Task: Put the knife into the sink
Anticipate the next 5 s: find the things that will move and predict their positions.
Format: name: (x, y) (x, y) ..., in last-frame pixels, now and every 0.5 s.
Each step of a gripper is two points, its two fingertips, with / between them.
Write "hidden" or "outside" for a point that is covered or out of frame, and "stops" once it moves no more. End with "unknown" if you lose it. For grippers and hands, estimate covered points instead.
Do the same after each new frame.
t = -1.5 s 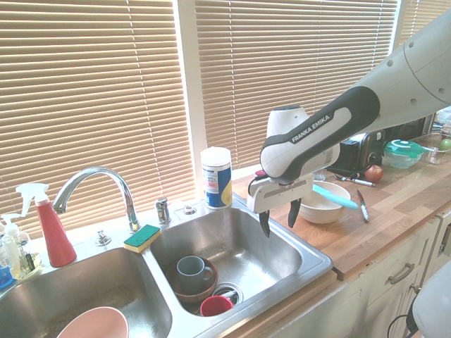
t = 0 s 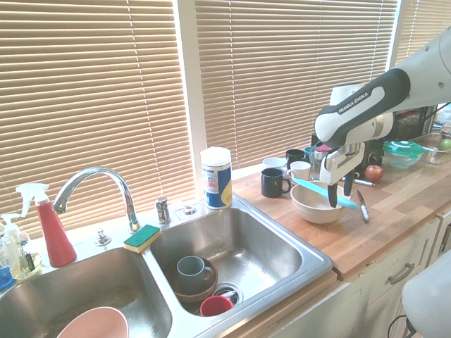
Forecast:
light blue knife: (326, 194) (326, 194) (326, 194) (324, 193) (321, 191) (310, 175) (284, 192) (260, 224) (245, 249) (234, 270) (236, 282)
robot gripper: (333, 207)/(347, 196) (328, 206)/(340, 195) (323, 204)/(334, 195) (324, 203)/(331, 195) (325, 201)/(329, 196) (311, 184)/(315, 180) (287, 201)/(290, 197) (262, 235)/(267, 230) (245, 258)/(250, 253) (233, 278)/(239, 273) (236, 282)/(244, 278)

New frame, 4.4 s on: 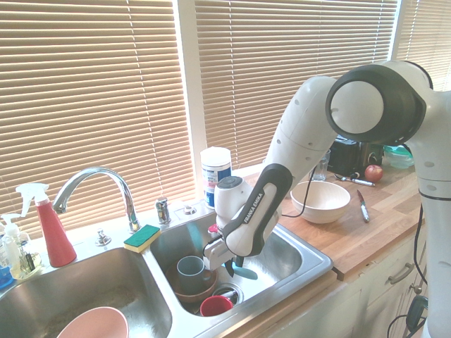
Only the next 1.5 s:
light blue knife: (233, 268) (235, 279) (236, 283) (236, 283)
robot gripper: (232, 277)/(237, 272) (236, 281)/(243, 277) (237, 282)/(250, 273) (236, 267)/(256, 254)

